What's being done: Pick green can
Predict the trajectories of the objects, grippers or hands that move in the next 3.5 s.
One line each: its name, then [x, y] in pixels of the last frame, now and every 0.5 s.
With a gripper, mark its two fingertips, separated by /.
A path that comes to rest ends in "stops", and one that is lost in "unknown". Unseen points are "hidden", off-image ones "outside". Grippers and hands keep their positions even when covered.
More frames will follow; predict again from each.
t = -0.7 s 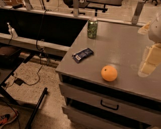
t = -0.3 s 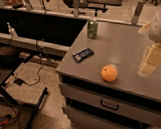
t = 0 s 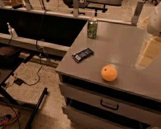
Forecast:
robot gripper: [139, 68]/[138, 26] [120, 47]/[123, 15] [107, 37]/[112, 13] [98, 33]/[103, 16] [92, 31]/[98, 17] [87, 31]/[93, 19] [86, 30]/[90, 21] [86, 29]/[90, 23]

